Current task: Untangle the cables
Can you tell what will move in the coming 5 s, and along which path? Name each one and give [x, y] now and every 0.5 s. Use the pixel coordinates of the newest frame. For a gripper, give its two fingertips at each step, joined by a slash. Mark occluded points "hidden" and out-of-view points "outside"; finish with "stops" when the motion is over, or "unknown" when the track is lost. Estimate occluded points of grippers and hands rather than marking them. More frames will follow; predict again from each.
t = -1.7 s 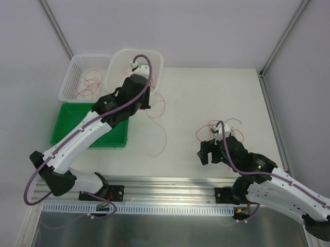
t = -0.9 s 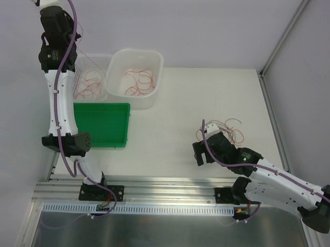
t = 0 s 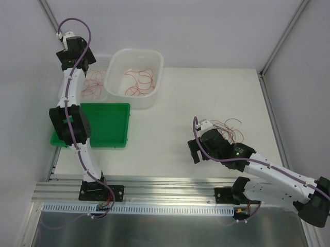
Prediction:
thin red-orange cable: [220, 132] [214, 132] [210, 132] [194, 134] [187, 134] [185, 136] [184, 139] [182, 140] [168, 132] [144, 122] [123, 116]
long black cable: [225, 134] [224, 137] [223, 140] [206, 133] [196, 126] [193, 127] [192, 130] [198, 130] [215, 132] [225, 133] [224, 131]
short black cable: [225, 134] [223, 142] [221, 148] [206, 137] [197, 129] [195, 129] [193, 131] [198, 133] [217, 138] [233, 144] [237, 145]
robot's left gripper: [72, 66]/[88, 59] [117, 86]/[135, 84] [142, 122]/[157, 125] [143, 124]/[158, 127] [146, 125]/[160, 128] [166, 132]/[176, 136] [178, 135]/[186, 140] [181, 140]/[181, 140] [151, 124]/[152, 124] [130, 114]/[130, 114] [107, 116]/[107, 116]
robot's right gripper: [192, 154]/[208, 146] [212, 140]/[229, 140] [212, 138]/[223, 141] [202, 136]/[202, 136] [198, 122]/[198, 122] [194, 131]/[194, 131] [194, 135]/[194, 135] [197, 133]/[197, 133] [223, 134]/[223, 134] [238, 140]/[238, 140] [237, 140]/[237, 140]

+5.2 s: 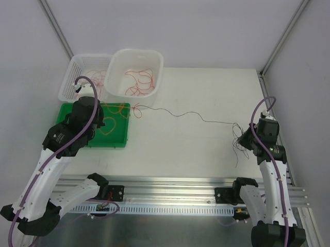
thin red-orange cable: [118, 114] [102, 117] [135, 107] [143, 84] [141, 68] [139, 82] [138, 85] stops
long black cable: [224, 130] [234, 135] [219, 142] [205, 148] [205, 148] [205, 148] [205, 148] [205, 148] [204, 148] [202, 148] [200, 143]
short black cable: [238, 144] [236, 144] [220, 148] [205, 153] [204, 153] [204, 153] [204, 153] [204, 153] [204, 153] [200, 152] [191, 144]
robot's left gripper: [95, 114]/[96, 114] [91, 112]/[92, 112] [125, 103]/[126, 103] [136, 77]/[136, 78] [133, 53]/[134, 53] [125, 58]/[143, 58] [140, 84]/[158, 86] [177, 133]/[192, 143] [191, 139]/[200, 144] [190, 145]/[191, 146] [185, 137]/[185, 137]
robot's right gripper: [239, 139]/[239, 139] [236, 140]/[236, 140] [216, 142]/[218, 143] [202, 145]/[217, 144] [203, 144]/[219, 141] [205, 146]/[221, 143] [210, 144]/[228, 143] [217, 144]/[235, 147] [215, 149]/[232, 154] [208, 151]/[219, 155] [211, 152]/[211, 152]

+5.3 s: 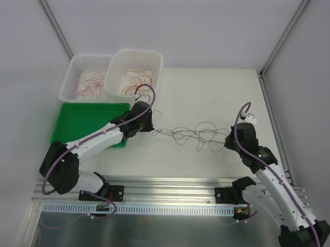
long black cable: [199, 136] [210, 136] [208, 137] [200, 138] [202, 139] [211, 132] [212, 136] [202, 141] [196, 141] [196, 140] [208, 127]
short black cable: [180, 132] [179, 129] [174, 126] [169, 124] [168, 124] [166, 122] [165, 124] [163, 124] [162, 122] [161, 122] [169, 121]
robot's left gripper: [152, 125]/[153, 125] [128, 117]/[129, 117] [139, 117]/[139, 117] [139, 112]/[140, 112] [135, 112]/[136, 112] [108, 104]/[108, 104] [92, 103]/[93, 103] [121, 113]/[121, 114] [123, 115]/[124, 115] [119, 114]/[120, 114] [118, 115]/[118, 115]
robot's right gripper: [227, 139]/[227, 139] [256, 122]/[256, 122] [222, 144]/[235, 146] [200, 147]/[212, 147] [194, 145]/[204, 143] [226, 122]/[226, 122] [251, 107]/[251, 107] [219, 141]/[229, 143] [194, 145]/[206, 143] [191, 148]/[199, 146] [216, 133]/[216, 133]

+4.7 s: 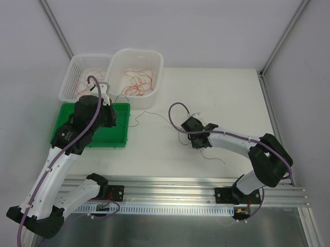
long black cable: [196, 139] [219, 115] [221, 114] [212, 122] [205, 123] [203, 125] [202, 126] [201, 123] [198, 125] [186, 130] [177, 132]
short black cable: [160, 121] [178, 121] [193, 127] [192, 129] [191, 129] [192, 132] [193, 132] [189, 128] [169, 127] [163, 133] [172, 138]
robot's left gripper: [116, 114]/[117, 114] [124, 119]/[125, 119] [144, 133]/[159, 138] [163, 129]/[174, 139] [181, 120]/[188, 135] [192, 127]/[195, 143] [193, 133]/[196, 144] [183, 130]/[183, 130] [157, 123]/[157, 123] [146, 128]/[146, 128] [166, 137]/[167, 137]
robot's right gripper: [199, 144]/[199, 144] [231, 111]/[231, 111] [225, 108]/[225, 108] [215, 113]/[215, 113] [209, 115]/[209, 115] [207, 117]/[207, 117] [206, 118]/[206, 118] [220, 121]/[220, 121] [244, 127]/[244, 127] [230, 137]/[237, 138] [197, 139]/[208, 135]

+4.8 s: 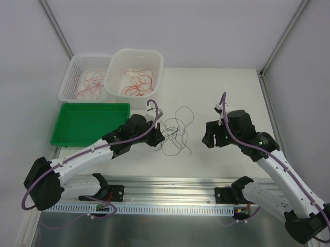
long black cable: [176, 132] [180, 133] [183, 135] [189, 132] [196, 132] [197, 132] [199, 132] [199, 133] [199, 133] [203, 134] [207, 137]
short black cable: [172, 137] [172, 138] [172, 138] [176, 140] [185, 148] [187, 150] [187, 150] [187, 150] [187, 150] [184, 148] [171, 131]
robot's left gripper: [164, 137]/[164, 137] [169, 138]/[169, 139] [169, 138]/[169, 138] [157, 133]/[169, 141] [166, 136]/[176, 147] [173, 145]/[182, 153] [180, 135]/[189, 135] [178, 147]/[190, 143] [182, 148]/[193, 141] [187, 145]/[188, 145] [166, 124]/[167, 124]
robot's right gripper: [203, 140]/[215, 137] [189, 140]/[198, 135] [188, 134]/[188, 134] [202, 124]/[202, 124] [208, 123]/[208, 123] [210, 122]/[210, 122] [211, 122]/[211, 122] [210, 124]/[210, 124] [210, 125]/[210, 125] [211, 126]/[211, 126] [232, 133]/[232, 133]

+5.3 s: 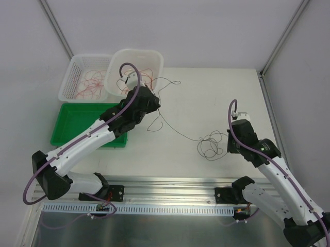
long black cable: [205, 143] [181, 145] [181, 146] [180, 147] [180, 147] [180, 149] [182, 148] [203, 146] [225, 146] [226, 149] [223, 149]
short black cable: [161, 103] [167, 117] [169, 121] [169, 124] [164, 127] [165, 133] [162, 130] [164, 135] [168, 142] [166, 141] [158, 136]
robot's left gripper: [158, 99]/[159, 99] [171, 104]/[172, 104] [176, 115]/[177, 115] [175, 116]/[175, 116] [168, 116]/[169, 116] [150, 127]/[165, 125] [147, 136]/[163, 141] [148, 133]/[164, 138] [166, 137]/[181, 142] [167, 144]/[174, 146] [165, 137]/[166, 137]
robot's right gripper: [231, 145]/[231, 145] [207, 143]/[214, 141] [186, 138]/[192, 132] [166, 148]/[172, 141] [163, 146]/[164, 146] [176, 136]/[176, 136] [182, 133]/[182, 133] [222, 120]/[222, 120] [227, 126]/[227, 126] [224, 136]/[224, 136] [214, 138]/[220, 137]

